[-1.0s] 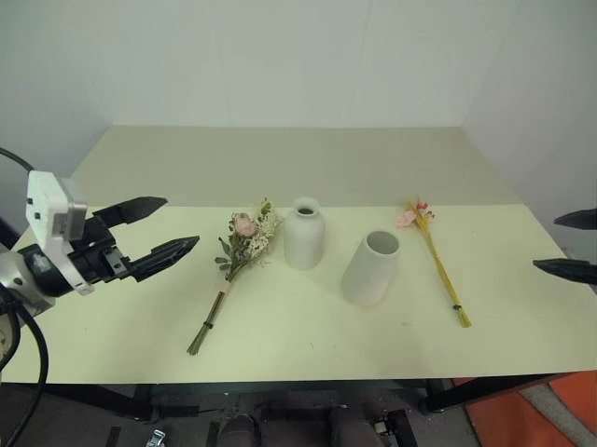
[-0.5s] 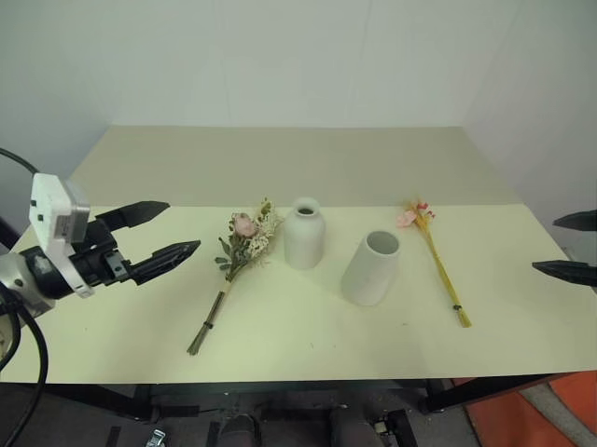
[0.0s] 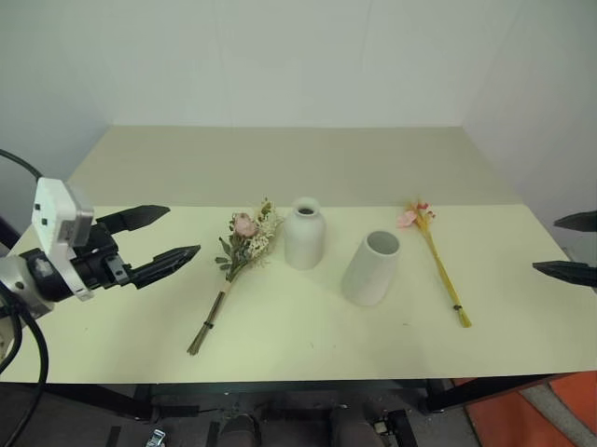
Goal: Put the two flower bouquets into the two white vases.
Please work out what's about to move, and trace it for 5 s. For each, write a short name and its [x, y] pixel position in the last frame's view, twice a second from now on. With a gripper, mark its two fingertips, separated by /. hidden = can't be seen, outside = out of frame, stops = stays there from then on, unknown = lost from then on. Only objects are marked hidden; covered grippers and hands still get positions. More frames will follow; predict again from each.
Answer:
pink and white flower bouquet: [241, 259] [241, 259] [242, 258] [247, 257] [248, 257] [245, 250] [249, 146] [273, 51] [308, 65] [339, 82] [334, 140]
yellow wheat bouquet with pink flowers: [434, 253] [434, 253] [437, 254] [441, 257] [442, 258] [444, 259] [447, 259] [452, 261] stops
left gripper: [171, 210]/[201, 247] [170, 212]/[200, 250] [212, 245]/[228, 266] [240, 264]/[246, 274] [235, 277]/[250, 283] [238, 280]/[247, 285] [260, 182]/[268, 183] [295, 87]/[301, 86] [322, 107]/[328, 107] [340, 143]/[346, 146] [323, 164]/[345, 180]
right gripper: [553, 224]/[532, 265] [556, 223]/[534, 264] [515, 218]/[500, 264] [479, 216]/[471, 268] [485, 223]/[475, 274] [489, 224]/[478, 274] [499, 232]/[481, 281] [508, 240]/[483, 290] [512, 243]/[485, 293] stops

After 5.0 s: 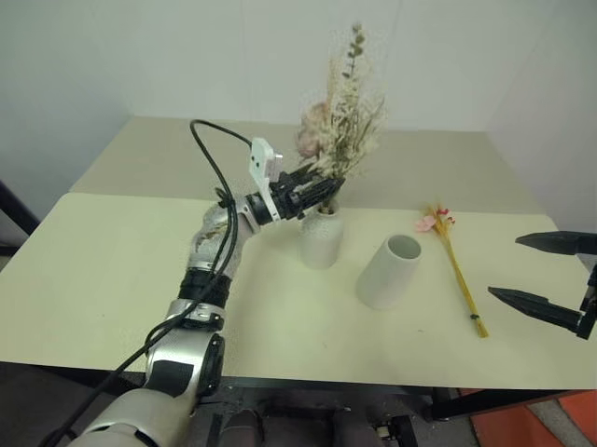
pink and white flower bouquet: [334, 140] [319, 149] [322, 148] [318, 148] [312, 148] [314, 148] [312, 149] [314, 148] stops
yellow wheat bouquet with pink flowers: [452, 261] [441, 256] [446, 257] [442, 256] [441, 251] [470, 98] [466, 84] [431, 116] [417, 140] [402, 163] [391, 182]
left gripper: [323, 164]/[345, 180] [238, 207]/[248, 242] [231, 234]/[238, 273] [227, 244]/[234, 285] [232, 240]/[239, 280] [231, 235]/[238, 275] [228, 231]/[235, 271] [217, 237]/[226, 277] [205, 236]/[214, 276] [192, 235]/[202, 275] [182, 234]/[193, 272]
right gripper: [515, 240]/[487, 289] [497, 229]/[469, 269] [463, 243]/[444, 257] [444, 263]/[428, 266] [446, 253]/[440, 256] [468, 143]/[461, 145] [453, 99]/[445, 101] [416, 156]/[409, 157] [466, 178]/[453, 194] [517, 201]/[496, 230] [553, 221]/[527, 262]

